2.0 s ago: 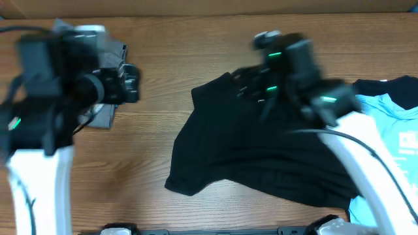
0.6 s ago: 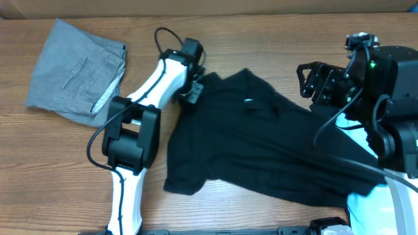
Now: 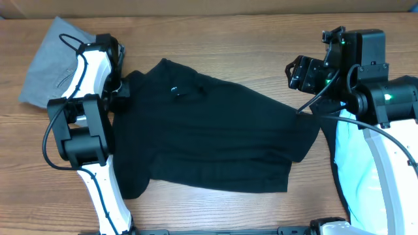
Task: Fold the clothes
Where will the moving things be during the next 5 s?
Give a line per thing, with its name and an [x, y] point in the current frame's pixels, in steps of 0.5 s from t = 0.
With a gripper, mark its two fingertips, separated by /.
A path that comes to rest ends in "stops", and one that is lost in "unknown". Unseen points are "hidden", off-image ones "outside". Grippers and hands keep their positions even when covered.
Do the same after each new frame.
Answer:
black t-shirt: [201, 133] [201, 133] [201, 133] [198, 115] [196, 110] [195, 110] [195, 110] [201, 111] [211, 114] stops
robot's left gripper: [113, 102]/[123, 102] [157, 67]/[164, 68] [195, 85]/[195, 85] [166, 60]/[170, 60] [148, 41]/[163, 43] [96, 17]/[129, 24] [65, 33]/[113, 41] [72, 76]/[118, 82] [76, 95]/[119, 98] [90, 137]/[126, 128] [124, 171]/[144, 162]
robot's right gripper: [287, 75]/[312, 80] [287, 78]/[309, 82] [287, 80]/[310, 85] [286, 81]/[309, 85] [284, 86]/[307, 92] [281, 117]/[302, 124] [269, 146]/[284, 152] [285, 154]/[286, 154] [302, 148]/[312, 154] [302, 123]/[320, 134] [299, 119]/[319, 132]

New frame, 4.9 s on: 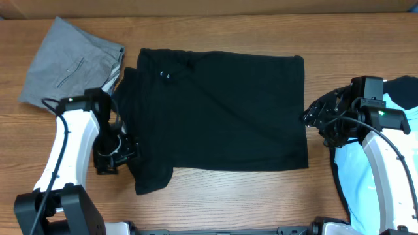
robot's left gripper: [120, 173]/[143, 163] [140, 187]/[154, 176] [148, 195]/[153, 191] [152, 194]/[152, 194] [144, 164]/[144, 164] [143, 147]/[145, 145] [150, 161]/[156, 158] [153, 168]/[169, 164] [161, 177]/[162, 177] [161, 151]/[161, 151] [154, 139]/[160, 138]

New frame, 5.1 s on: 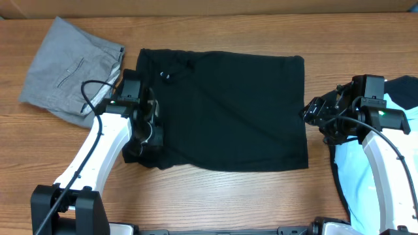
robot's left gripper: [154, 147]/[159, 146] [156, 165]/[171, 166] [159, 162]/[167, 162] [166, 179]/[166, 179] [168, 163]/[170, 163] [169, 154]/[173, 154] [160, 166]/[170, 166] [161, 169]/[170, 170] [167, 164]/[167, 164] [171, 152]/[172, 152] [173, 141]/[175, 141]

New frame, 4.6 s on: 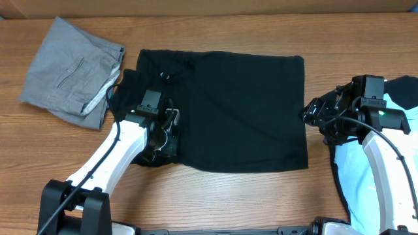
robot's left gripper: [171, 149]/[172, 149] [173, 141]/[176, 141] [164, 143]/[176, 144] [162, 154]/[162, 154] [161, 171]/[161, 171] [157, 145]/[158, 145] [139, 139]/[151, 139] [109, 144]/[125, 137] [124, 143]/[140, 138] [142, 144]/[143, 144] [130, 146]/[142, 145]

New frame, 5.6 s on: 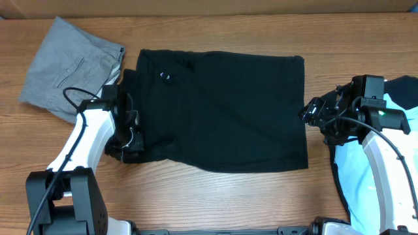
robot's left gripper: [135, 154]/[137, 154] [131, 152]/[142, 150] [136, 156]/[138, 156] [138, 142]/[138, 142] [135, 132]/[140, 131] [136, 129]/[143, 128] [169, 147]/[176, 149] [168, 142]/[177, 144] [169, 144]/[175, 146] [175, 143]/[175, 143] [175, 132]/[181, 134]

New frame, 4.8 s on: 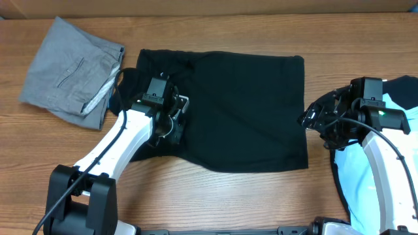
robot's left gripper: [177, 133]/[178, 134] [170, 139]/[179, 141] [130, 137]/[144, 136] [119, 161]/[136, 156] [133, 158]/[138, 156] [128, 162]/[128, 161] stops
robot's right gripper: [298, 123]/[320, 137] [298, 123]/[320, 137] [298, 123]/[320, 136] [308, 124]/[330, 141] [307, 128]/[329, 145] [304, 139]/[323, 153] [294, 148]/[305, 157] [280, 152]/[293, 160] [281, 161]/[289, 168] [282, 167]/[285, 169] [289, 169]/[289, 169]

